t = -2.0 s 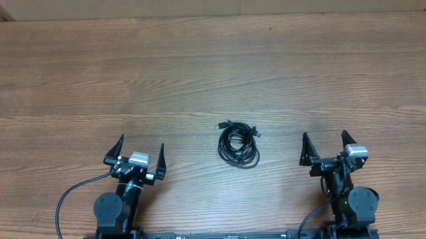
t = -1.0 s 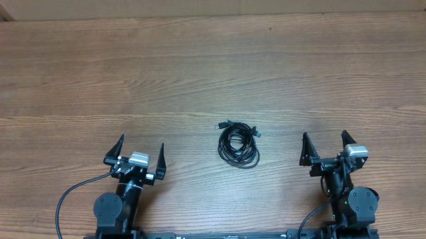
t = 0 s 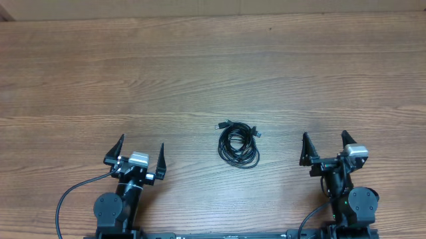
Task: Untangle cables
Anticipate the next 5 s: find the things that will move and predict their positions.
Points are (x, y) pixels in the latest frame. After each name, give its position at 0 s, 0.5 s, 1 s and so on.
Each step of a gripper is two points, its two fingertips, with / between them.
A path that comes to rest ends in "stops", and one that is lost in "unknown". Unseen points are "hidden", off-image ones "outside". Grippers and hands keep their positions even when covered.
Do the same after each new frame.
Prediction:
robot's left gripper: (124, 136)/(160, 145) (124, 136)/(160, 145) (124, 136)/(160, 145) (116, 131)/(155, 136) (36, 54)/(102, 59) outside (109, 28)/(149, 27) (120, 55)/(160, 55) (121, 60)/(171, 68) (137, 93)/(178, 102) (147, 89)/(184, 93)
robot's right gripper: (306, 135)/(341, 132) (306, 135)/(341, 132) (306, 135)/(341, 131) (296, 139)/(329, 128) (358, 107)/(412, 97) (328, 15)/(374, 14) (323, 22)/(367, 20) (308, 48)/(346, 50) (274, 100)/(312, 98) (277, 127)/(311, 139) (248, 131)/(273, 145)

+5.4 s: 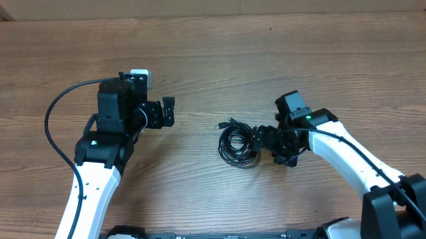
long black cable with silver plug: (238, 143) (238, 143) (240, 143) (244, 146) (247, 148) (251, 146) (257, 142) (267, 107) (278, 67) (282, 52) (272, 63)
thin black USB cable: (240, 147) (240, 147) (241, 147) (246, 150) (249, 152) (252, 151) (258, 147) (266, 116) (271, 77) (272, 63) (262, 75)
short black USB cable: (238, 141) (238, 141) (240, 141) (245, 144) (248, 146) (252, 144) (258, 140) (269, 106) (280, 67) (284, 52) (276, 64)
robot's left gripper: (139, 98)/(172, 100) (141, 98)/(174, 100) (141, 100)/(174, 101) (141, 100)/(174, 102) (143, 103)/(176, 104) (143, 104)/(176, 104) (143, 101)/(176, 102) (137, 76)/(172, 77) (147, 83)/(181, 85) (179, 79)/(205, 84) (203, 49)/(219, 67)
robot's right gripper: (251, 149)/(274, 160) (246, 148)/(266, 163) (245, 155)/(264, 172) (261, 157)/(282, 174) (264, 156)/(283, 170) (272, 160)/(272, 160) (277, 157)/(277, 157) (291, 108)/(291, 108) (302, 74)/(302, 74) (311, 58)/(311, 58) (297, 73)/(297, 73)

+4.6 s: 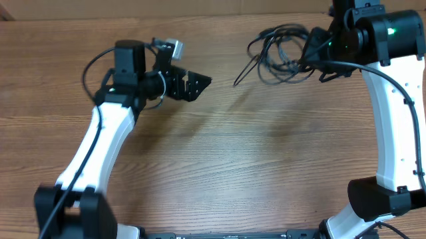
long black cable with silver plug: (282, 52) (270, 66) (261, 68) (261, 68) (249, 76) (226, 80) (218, 76) (209, 73) (200, 70) stops
thin black USB cable: (272, 63) (260, 78) (252, 80) (254, 85) (264, 113) (237, 119) (232, 121) (228, 123) (223, 125) stops
short black USB cable: (284, 52) (274, 67) (266, 68) (266, 68) (292, 108) (257, 118) (252, 114) (248, 110) (244, 106) stops
robot's left gripper: (187, 71)/(210, 79) (207, 49)/(221, 70) (228, 63)/(234, 80) (227, 65)/(227, 65) (168, 44)/(168, 44) (154, 41)/(154, 41) (152, 35)/(152, 35) (138, 22)/(139, 22) (136, 31)/(136, 31) (137, 37)/(138, 37) (136, 37)/(137, 38)
robot's right gripper: (307, 62)/(307, 62) (295, 73)/(295, 73) (287, 73)/(287, 73) (287, 73)/(288, 73) (293, 73)/(293, 73) (285, 69)/(318, 75) (286, 66)/(325, 72) (273, 106)/(306, 112) (246, 127)/(271, 130) (250, 119)/(278, 121) (250, 123)/(269, 118)

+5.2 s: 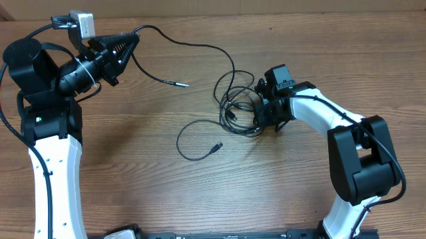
long black cable with silver plug: (198, 72) (198, 62) (219, 62) (230, 69) (230, 69) (227, 71) (220, 75) (214, 78) stops
thin black USB cable: (220, 125) (230, 112) (272, 92) (297, 93) (298, 94) (293, 97) (279, 104) (269, 111) (273, 115) stops
short black USB cable: (240, 108) (253, 93) (305, 74) (337, 85) (339, 85) (335, 87) (327, 93) (320, 97) stops
robot's left gripper: (136, 37)/(136, 37) (132, 38)/(132, 39) (114, 43)/(114, 43) (106, 43)/(107, 43) (108, 45)/(108, 45) (108, 45)/(108, 45) (108, 45)/(108, 45) (108, 45)/(108, 45) (108, 45)/(109, 45) (110, 46)/(110, 46) (111, 49)/(111, 49)
robot's right gripper: (260, 121)/(260, 121) (278, 87)/(278, 87) (363, 51)/(363, 51) (414, 65)/(414, 65) (404, 63)/(405, 63) (404, 63)/(404, 63) (403, 62)/(403, 62) (391, 55)/(416, 68) (360, 59)/(391, 77) (294, 96)/(322, 107) (305, 113)/(331, 130)

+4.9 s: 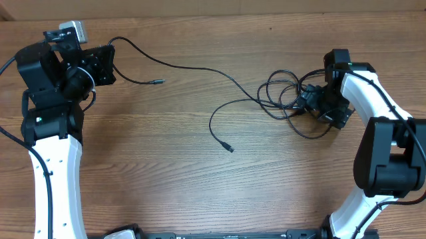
robot's right gripper: (303, 109)/(330, 125) (314, 128)/(338, 148) (309, 136)/(310, 138) (311, 141)/(311, 141) (362, 92)/(362, 92) (363, 82)/(370, 86) (285, 115)/(315, 112) (280, 136)/(310, 135) (282, 131)/(311, 125) (290, 129)/(315, 112) (284, 129)/(307, 110)

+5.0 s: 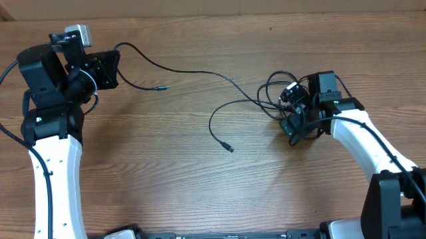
long black cable with silver plug: (215, 82) (215, 82) (215, 82) (215, 81) (214, 80) (210, 74) (205, 71) (204, 82) (203, 93) stops
thin black USB cable: (271, 115) (271, 115) (271, 115) (271, 115) (271, 111) (273, 104) (284, 97) (308, 82) (331, 68) (337, 67) (339, 68)
short black USB cable: (319, 97) (319, 97) (319, 97) (319, 97) (319, 97) (320, 97) (320, 100) (319, 107) (319, 114) stops
robot's left gripper: (116, 54)/(117, 54) (117, 54)/(117, 54) (116, 53)/(117, 53) (116, 52)/(116, 52) (116, 51)/(116, 51) (96, 46)/(96, 46) (76, 31)/(76, 30) (78, 33)/(78, 33) (81, 33)/(81, 33) (82, 35)/(82, 35) (85, 35)/(85, 35)
robot's right gripper: (284, 129)/(307, 110) (284, 140)/(305, 121) (283, 134)/(297, 122) (290, 128)/(290, 128) (305, 118)/(305, 118) (344, 103)/(344, 103) (380, 90)/(380, 90) outside outside outside outside

